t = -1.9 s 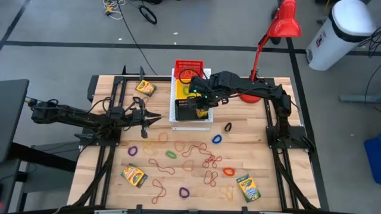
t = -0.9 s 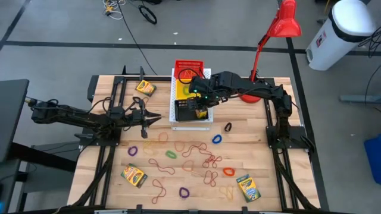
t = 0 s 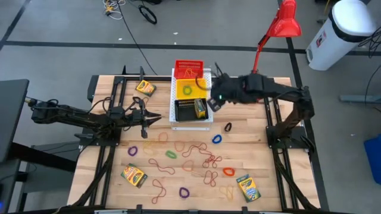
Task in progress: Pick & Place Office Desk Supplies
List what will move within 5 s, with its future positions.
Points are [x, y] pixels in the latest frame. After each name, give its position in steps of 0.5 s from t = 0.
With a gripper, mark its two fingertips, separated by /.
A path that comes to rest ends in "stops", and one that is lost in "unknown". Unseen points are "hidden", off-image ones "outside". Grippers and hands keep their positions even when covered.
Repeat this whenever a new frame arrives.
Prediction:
robot's left gripper: [161, 115]/[161, 117] [161, 116]/[161, 118] [167, 132]/[167, 133] [180, 135]/[180, 136] [181, 124]/[181, 124] [180, 122]/[180, 122] [179, 120]/[179, 120] [176, 128]/[176, 129] [165, 147]/[165, 149] [162, 140]/[162, 144] [162, 144]/[162, 144]
robot's right gripper: [217, 95]/[224, 90] [216, 109]/[217, 108] [217, 117]/[218, 116] [217, 115]/[217, 115] [217, 115]/[217, 115] [217, 115]/[217, 115] [217, 116]/[217, 115] [216, 117]/[216, 116] [219, 133]/[219, 133] [224, 133]/[224, 133] [224, 133]/[224, 133]

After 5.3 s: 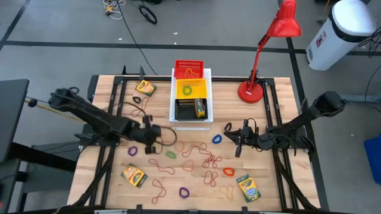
thin orange rubber band: [161, 133] [172, 103] [182, 73] [186, 70] stops
robot's left gripper: [161, 134]/[161, 134] [162, 82]/[162, 82] [181, 64]/[181, 64] [184, 65]/[185, 66] [176, 66]/[177, 70] [166, 87]/[167, 88] [165, 116]/[165, 117] [161, 143]/[161, 144] [160, 154]/[159, 157] [173, 159]/[171, 166] [173, 152]/[171, 160]

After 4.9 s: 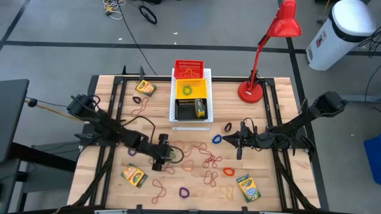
green hair tie: [171, 155] [171, 156] [170, 157] [170, 157] hidden hidden hidden hidden hidden [188, 92] [188, 94]
robot's left gripper: [174, 151]/[172, 160] [171, 154]/[170, 158] [166, 145]/[166, 145] [167, 151]/[166, 154] [170, 158]/[168, 161] [171, 157]/[168, 162] [166, 158]/[166, 159] [166, 133]/[166, 134] [176, 98]/[176, 99] [186, 92]/[186, 93] [186, 88]/[187, 91]

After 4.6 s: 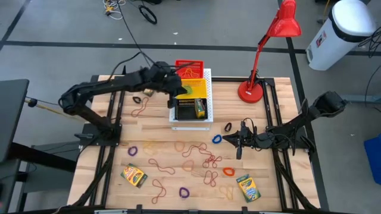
red rubber band: [213, 161] [213, 161] [213, 161] [213, 161] [213, 161] [213, 161] [215, 162] [223, 149] [219, 113] [203, 73] [193, 71]
robot's left gripper: [187, 91]/[187, 92] [186, 87]/[187, 92] [176, 102]/[176, 102] [163, 111]/[163, 112] stops
robot's right gripper: [223, 137]/[223, 137] [223, 137]/[223, 137] [222, 134]/[222, 134] [220, 140]/[220, 139] [216, 158]/[217, 154] [213, 164]/[215, 159] [219, 162]/[219, 161] [230, 146]/[230, 146] [232, 98]/[232, 98] [205, 65]/[205, 65] [196, 64]/[196, 64]

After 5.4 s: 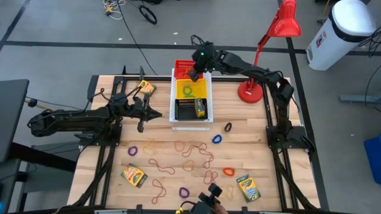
robot's right gripper: [193, 67]/[195, 66] [196, 63]/[198, 60] [209, 81]/[209, 81] [211, 112]/[211, 112] [212, 135]/[212, 134] [217, 151]/[217, 151] [213, 174]/[213, 168] [217, 183]/[215, 175] [214, 181]/[211, 174] [211, 177]/[209, 173] [211, 176]/[211, 176]

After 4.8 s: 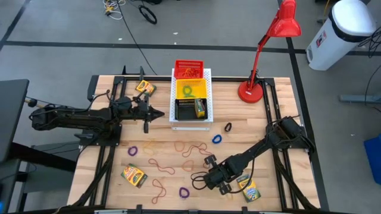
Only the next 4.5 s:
red rubber band: hidden hidden [214, 169] [213, 133] [212, 96] [208, 69] [197, 71] [190, 72] stops
robot's right gripper: [211, 176]/[211, 176] [212, 177]/[212, 177] [214, 165]/[214, 165] [230, 121]/[230, 121] [215, 101]/[215, 101] [210, 64]/[210, 64] [195, 64]/[195, 64] [191, 70]/[192, 69] [190, 67]/[194, 62] [213, 84]/[213, 84]

